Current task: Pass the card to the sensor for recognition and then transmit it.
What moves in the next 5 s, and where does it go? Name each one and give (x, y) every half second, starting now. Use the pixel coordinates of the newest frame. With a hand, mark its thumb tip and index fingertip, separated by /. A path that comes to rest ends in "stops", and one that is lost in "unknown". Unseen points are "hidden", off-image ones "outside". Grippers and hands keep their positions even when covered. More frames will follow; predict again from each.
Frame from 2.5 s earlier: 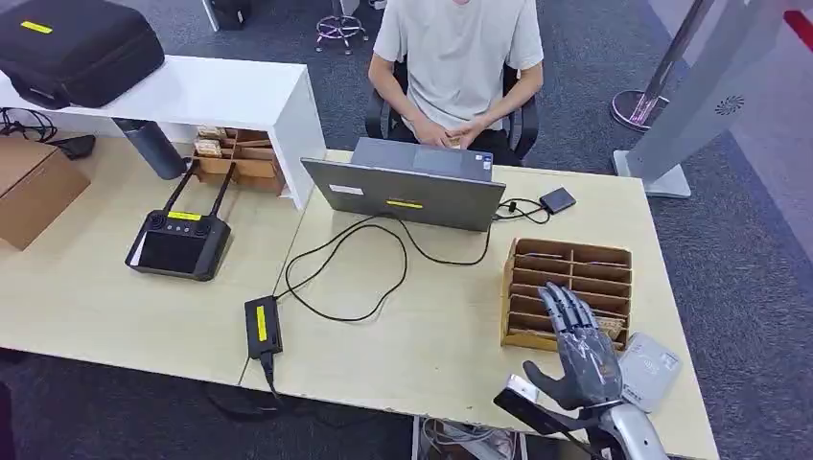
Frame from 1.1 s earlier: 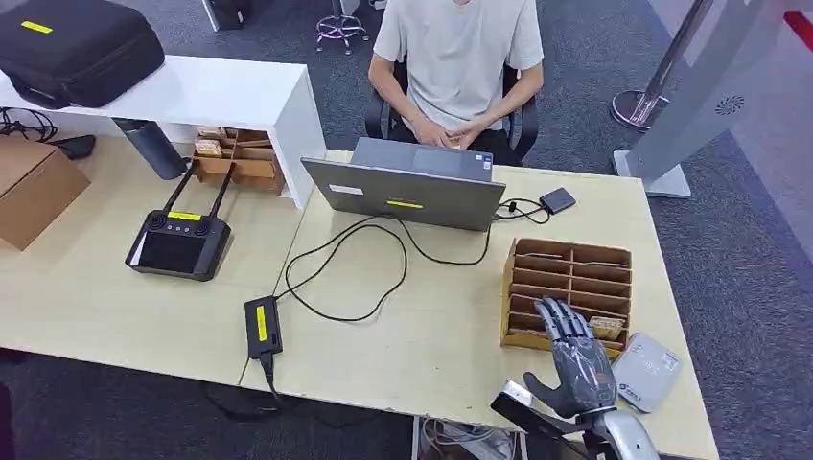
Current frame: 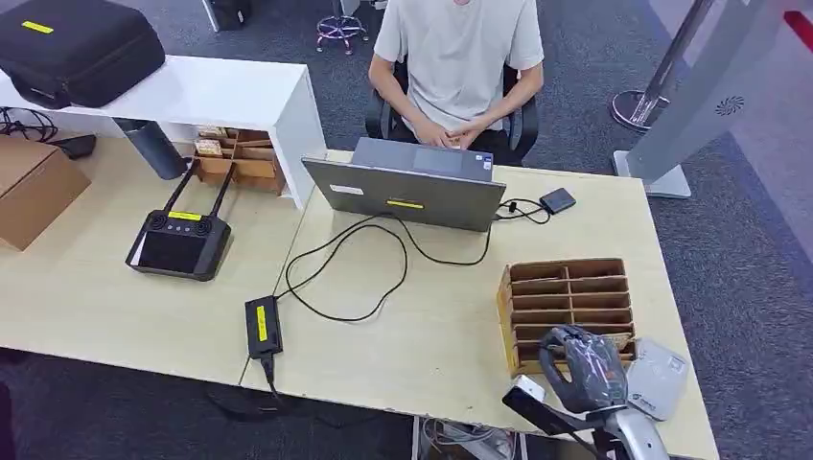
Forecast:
robot hand: (544, 352)/(546, 343) (545, 346)/(549, 338) (570, 257)/(575, 247) (574, 257)/(575, 236) (577, 278)/(592, 205) (578, 278)/(586, 205) (572, 262)/(572, 189) (570, 262)/(567, 189) (581, 268)/(584, 196) (591, 281)/(591, 212) (601, 281)/(598, 209)

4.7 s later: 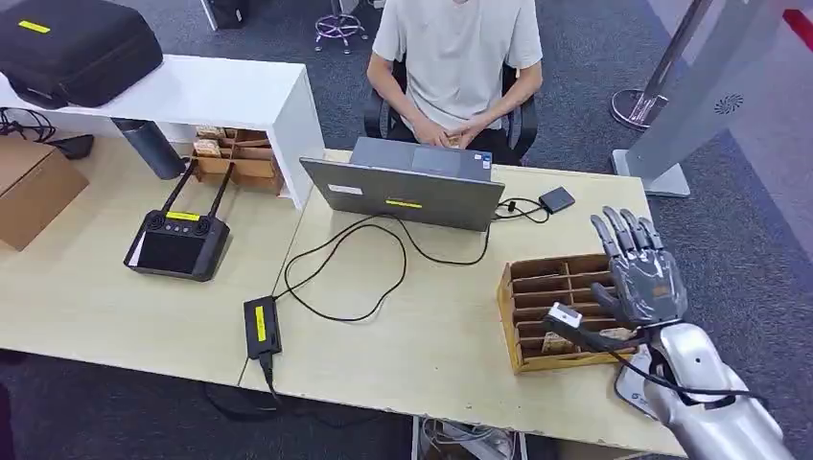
robot hand: (594, 286)/(593, 217) (610, 272)/(605, 200) (637, 245)/(624, 174) (646, 234)/(626, 162) (648, 234)/(618, 157) (635, 251)/(596, 175) (618, 285)/(578, 211) (602, 309)/(566, 238) (591, 312)/(563, 242) (588, 307)/(567, 236) (585, 302)/(570, 230)

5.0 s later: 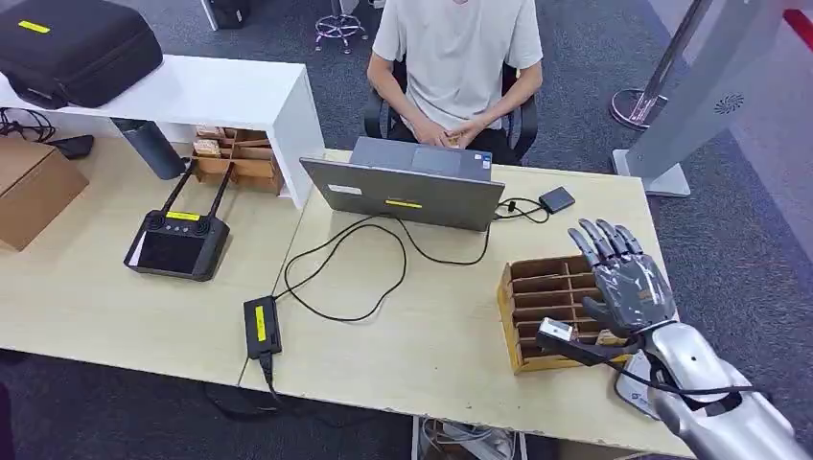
robot hand: (584, 301)/(570, 230) (585, 303)/(569, 232) (586, 299)/(570, 228) (591, 295)/(575, 222) (599, 287)/(587, 214) (603, 282)/(594, 220) (608, 275)/(601, 253) (605, 279)/(595, 241) (603, 284)/(590, 220) (605, 285)/(593, 213) (605, 283)/(595, 212)

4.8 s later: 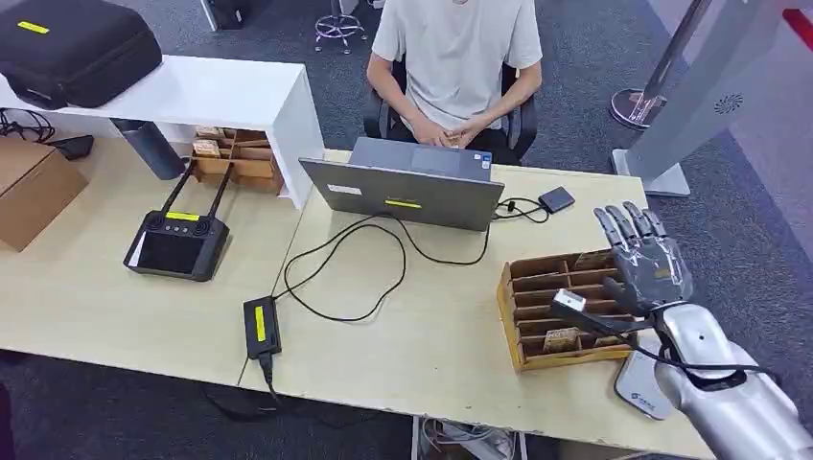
tan card: (594, 259) (594, 259) (594, 259) (596, 259) (601, 260) hidden hidden hidden hidden (608, 280) (608, 280)
robot hand: (605, 281)/(596, 210) (605, 286)/(594, 215) (606, 291)/(592, 219) (606, 284)/(590, 212) (613, 253)/(591, 183) (623, 248)/(592, 177) (633, 243)/(594, 171) (638, 244)/(593, 173) (649, 260)/(601, 187) (658, 283)/(611, 205) (642, 310)/(597, 237)
human hand on the left: (451, 136)/(447, 146) (445, 136)/(440, 147) (435, 137)/(429, 148) (414, 143)/(409, 152) (412, 145)/(406, 154) (412, 145)/(406, 154) (412, 145)/(406, 154) (412, 145)/(406, 154) (412, 145)/(407, 154) (419, 144)/(414, 153) (444, 142)/(436, 150)
human hand on the right: (448, 133)/(456, 146) (464, 117)/(466, 131) (491, 125)/(492, 139) (555, 215)/(571, 228) (571, 246)/(599, 256) (574, 248)/(601, 257) (577, 250)/(603, 258) (581, 254)/(606, 260) (584, 248)/(597, 253) (544, 196)/(546, 206) (472, 135)/(467, 144)

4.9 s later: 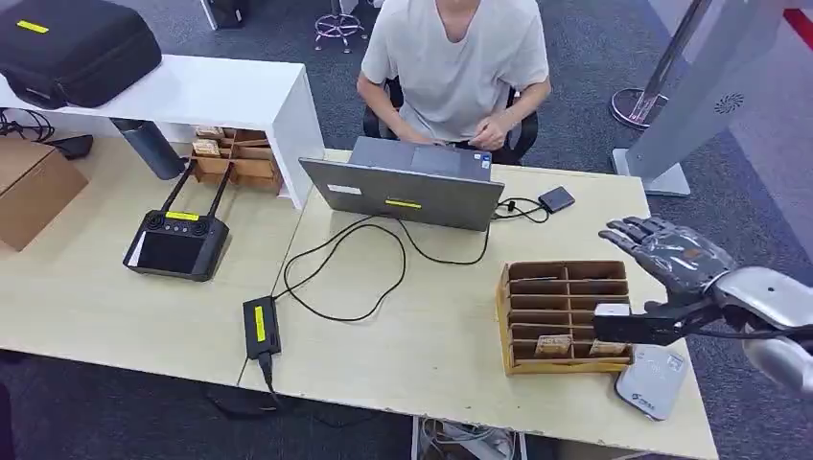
robot hand: (645, 305)/(598, 234) (631, 328)/(592, 252) (614, 342)/(583, 264) (594, 347)/(567, 271) (584, 328)/(558, 253) (572, 316)/(544, 242) (560, 304)/(531, 231) (560, 304)/(532, 231) (575, 305)/(553, 231) (596, 300)/(577, 227) (606, 283)/(593, 244)
human hand on the right: (475, 133)/(469, 144) (461, 140)/(462, 147) (456, 139)/(459, 147) stops

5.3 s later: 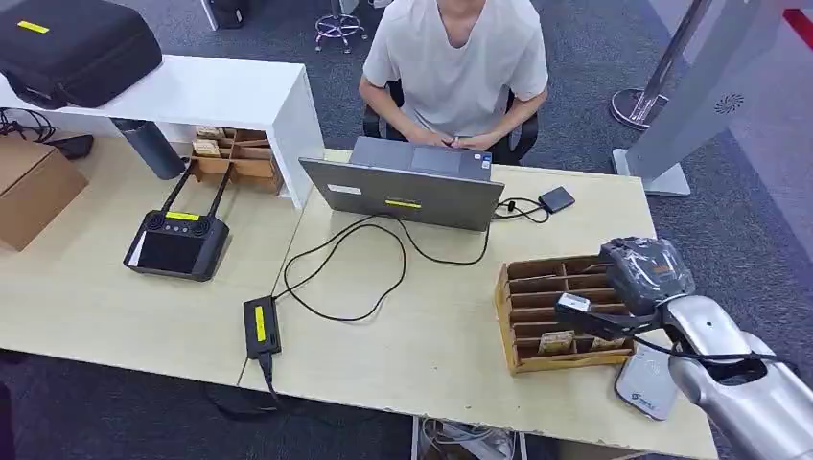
tan card: (602, 267) (605, 267) (607, 266) (615, 173) (608, 132) (581, 126) (527, 122) (468, 134) hidden hidden hidden
robot hand: (611, 272)/(602, 257) (612, 272)/(603, 257) (616, 267)/(608, 250) (630, 174)/(624, 156) (624, 132)/(620, 111) (614, 137)/(604, 98) (607, 158)/(589, 80) (651, 147)/(641, 93) outside outside outside
human hand on the left: (452, 140)/(445, 149) (452, 140)/(445, 149) (452, 140)/(445, 149) (447, 142)/(439, 150) (438, 144)/(432, 152) (432, 145)/(427, 154) (433, 145)/(428, 154) (450, 138)/(446, 147) (448, 139)/(444, 148) (442, 142)/(437, 150) (436, 145)/(429, 152)
human hand on the right: (453, 141)/(459, 147) (453, 141)/(459, 147) (453, 141)/(459, 147) (497, 130)/(503, 148) (565, 113)/(568, 142) (576, 120)/(571, 137) (539, 118)/(517, 127) (472, 134)/(471, 144) (459, 129)/(461, 139) (459, 118)/(458, 129) (459, 108)/(456, 118)

